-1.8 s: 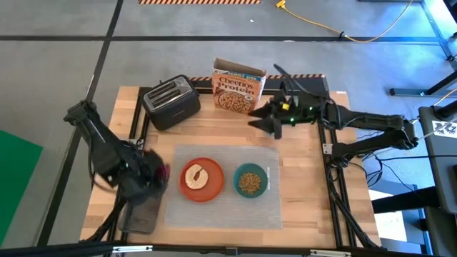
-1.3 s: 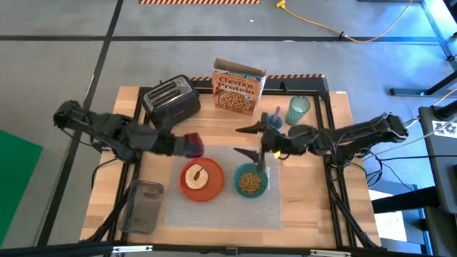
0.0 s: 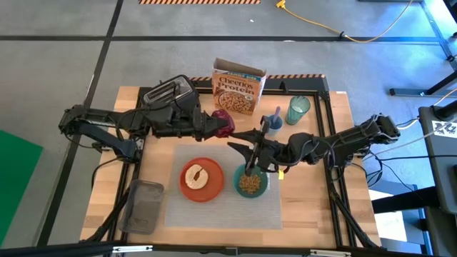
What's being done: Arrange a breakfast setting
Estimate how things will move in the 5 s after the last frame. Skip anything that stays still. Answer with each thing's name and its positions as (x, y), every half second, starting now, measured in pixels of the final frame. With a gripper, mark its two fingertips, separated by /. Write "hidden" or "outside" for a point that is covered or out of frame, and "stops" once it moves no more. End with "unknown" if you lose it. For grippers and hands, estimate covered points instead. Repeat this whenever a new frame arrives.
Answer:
dark red apple: (222, 124) (223, 123) (224, 122) (221, 126) (218, 130) (214, 133) (212, 160) (211, 177) stops
robot's left gripper: (226, 128)/(227, 122) (228, 128)/(230, 121) (229, 128)/(230, 120) (228, 121)/(230, 115) (223, 139)/(222, 142) (179, 141)/(189, 153) (172, 134)/(183, 148) (174, 128)/(185, 143) stops
robot's right gripper: (227, 142)/(229, 134) (226, 134)/(228, 129) (226, 133)/(227, 132) (226, 130)/(226, 130) (230, 117)/(230, 117) (214, 131)/(214, 131) (206, 164)/(206, 164) (207, 172)/(207, 172) (208, 174)/(208, 174) (208, 178)/(210, 173) (210, 176)/(213, 168)

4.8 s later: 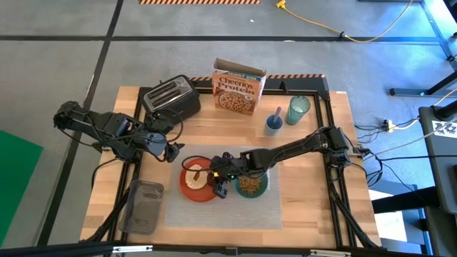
teal glass of milk: (297, 110) (297, 110) (297, 110) (297, 110) (297, 110) (304, 113) (294, 119) (254, 127) (239, 126) (237, 124) (236, 119)
robot's left gripper: (173, 129)/(184, 144) (173, 126)/(185, 140) (194, 132)/(206, 147) (198, 134)/(212, 145) (199, 127)/(213, 138) (202, 125)/(213, 132) (229, 119)/(233, 129) (233, 115)/(238, 134) (235, 119)/(239, 137) (233, 118)/(236, 137) (219, 100)/(229, 112)
robot's right gripper: (209, 183)/(211, 175) (226, 149)/(230, 141) (274, 111)/(280, 105) (303, 100)/(310, 97) (304, 105)/(310, 103) (310, 107)/(310, 106) (307, 116)/(307, 116) (263, 119)/(263, 119) (246, 115)/(246, 115) (243, 117)/(243, 117) (244, 109)/(244, 109)

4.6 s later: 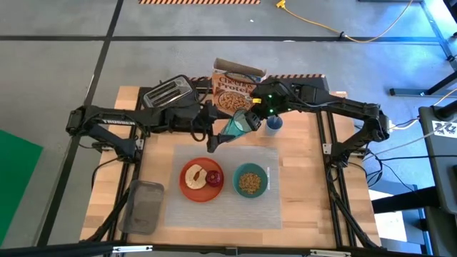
teal glass of milk: (237, 124) (236, 118) (235, 114) (233, 115) (232, 120) (229, 130) (222, 139) (217, 143) stops
robot's left gripper: (233, 117)/(236, 136) (220, 101)/(230, 112) (221, 104)/(228, 112) (221, 105)/(228, 112) (226, 111)/(229, 118) (223, 113)/(224, 115) (208, 110)/(211, 115) (188, 101)/(192, 107) (186, 103)/(191, 109) (186, 103)/(191, 109) (191, 108)/(195, 113)
robot's right gripper: (244, 117)/(244, 117) (244, 108)/(244, 108) (240, 107)/(240, 107) (238, 108)/(238, 108) (235, 114)/(235, 114) (233, 115)/(234, 115) (228, 133)/(228, 133) (219, 131)/(219, 131) (224, 136)/(224, 136) (224, 132)/(230, 125) (265, 110)/(272, 103)

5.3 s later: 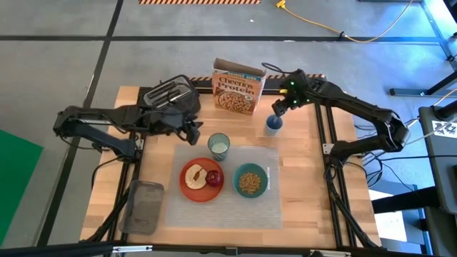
spoon with lilac handle: (275, 119) (275, 119) (275, 119) (275, 119) (275, 119) (275, 120) (274, 111) (271, 96) (267, 85) (257, 95) (247, 104)
robot's left gripper: (198, 117)/(203, 122) (201, 120)/(207, 125) (201, 120)/(206, 124) (201, 120)/(206, 124) (201, 122)/(207, 127) (201, 122)/(206, 126) (203, 121)/(208, 126) (212, 110)/(218, 116) (225, 100)/(229, 108) (226, 97)/(229, 106) (227, 104)/(227, 105)
robot's right gripper: (272, 108)/(280, 104) (275, 109)/(281, 105) (274, 111)/(277, 109) (275, 110)/(279, 107) (275, 111)/(278, 109) (275, 111)/(276, 110) (277, 109)/(278, 108) (286, 90)/(287, 90) (286, 78)/(286, 77) (260, 97)/(260, 96) (257, 100)/(257, 98)

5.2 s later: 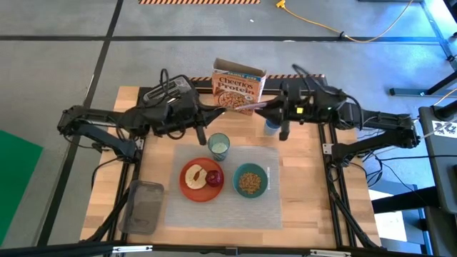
spoon with lilac handle: (243, 108) (235, 136) (230, 153) (229, 157) (234, 161) (240, 164) (241, 164) (240, 152) (262, 141) (273, 155) (278, 170)
robot's left gripper: (224, 108)/(224, 108) (213, 147)/(213, 148) (218, 146)/(218, 147) (216, 149)/(216, 149) (222, 153)/(222, 153) (229, 160)/(229, 160) (229, 157)/(229, 157) (223, 129)/(225, 135) (185, 102)/(188, 109) (190, 104)/(195, 111) (194, 105)/(199, 111)
robot's right gripper: (255, 109)/(255, 105) (256, 130)/(257, 122) (241, 155)/(243, 148) (239, 155)/(240, 150) (233, 160)/(234, 153) (235, 164)/(236, 162) (235, 164)/(235, 163) (236, 153)/(236, 152) (257, 137)/(257, 137) (269, 155)/(269, 154) (276, 165)/(276, 165)

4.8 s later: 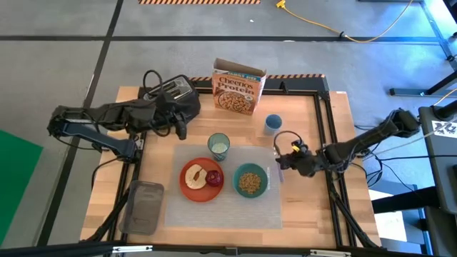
spoon with lilac handle: (279, 163) (275, 177) (271, 182) stops
robot's left gripper: (194, 105)/(199, 112) (194, 105)/(199, 111) (194, 105)/(199, 111) (195, 105)/(199, 111) (196, 108)/(200, 115) (209, 107)/(212, 115) (236, 123)/(236, 124) (229, 137)/(229, 137) (193, 144)/(193, 144) (183, 144)/(183, 144) (180, 147)/(180, 147)
robot's right gripper: (276, 159)/(276, 159) (274, 174)/(274, 174) (269, 176)/(269, 176) (267, 176)/(270, 176) (273, 173)/(275, 173) (275, 151)/(277, 148) (293, 144)/(293, 144) (305, 138)/(305, 138) (313, 139)/(313, 139) (300, 141)/(300, 141) (288, 148)/(288, 148)

